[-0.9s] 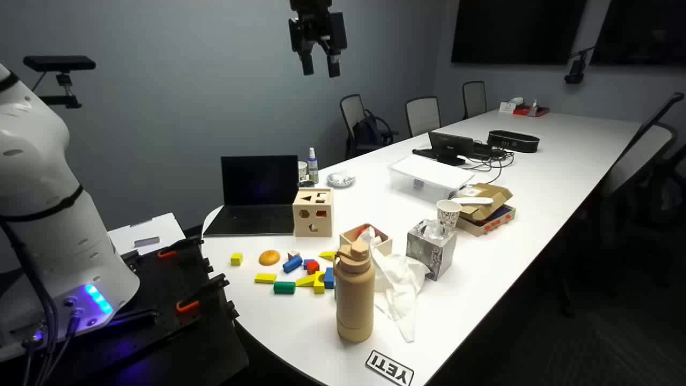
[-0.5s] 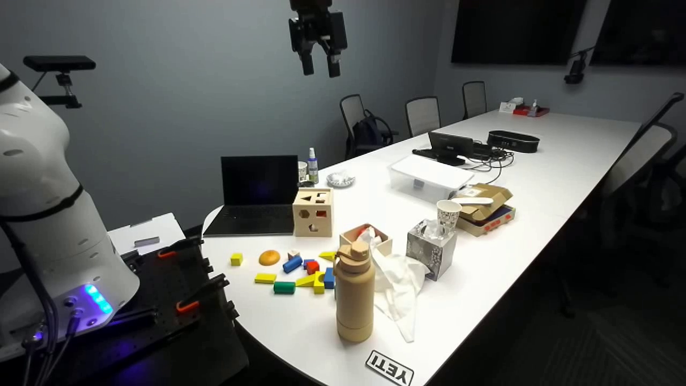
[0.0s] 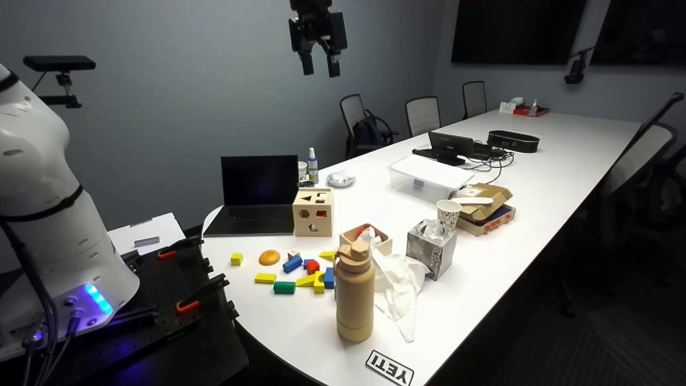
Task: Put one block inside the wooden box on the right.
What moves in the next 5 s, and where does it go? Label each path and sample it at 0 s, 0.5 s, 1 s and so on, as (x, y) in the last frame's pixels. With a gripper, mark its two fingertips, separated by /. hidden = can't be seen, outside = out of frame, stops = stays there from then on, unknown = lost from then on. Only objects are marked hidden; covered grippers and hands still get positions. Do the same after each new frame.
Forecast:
small pale wooden cube block: (294, 255) (294, 255) (294, 255) (294, 255) (294, 255) (294, 255) (294, 255) (294, 255) (306, 247) (329, 231) (353, 214)
gripper: (336, 76)/(311, 74) (331, 82)/(308, 81) (329, 110)/(311, 105) (324, 172)/(313, 158) (293, 211)/(292, 195) (273, 241)/(283, 227) (274, 249)/(289, 238) (278, 257)/(294, 247) (284, 261)/(296, 254) (299, 257)/(305, 253) (346, 224)/(350, 220)

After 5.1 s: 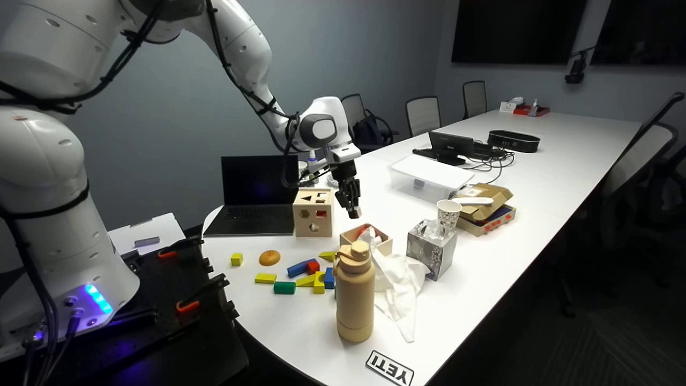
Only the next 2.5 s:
small pale wooden cube block: (356, 212) (366, 197) (364, 208) (367, 217) (364, 225) hidden
gripper: (353, 218)/(356, 214) (366, 198)/(368, 194) (364, 213)/(366, 208) (367, 220)/(368, 215) (364, 230)/(367, 222) (367, 225)/(372, 211)

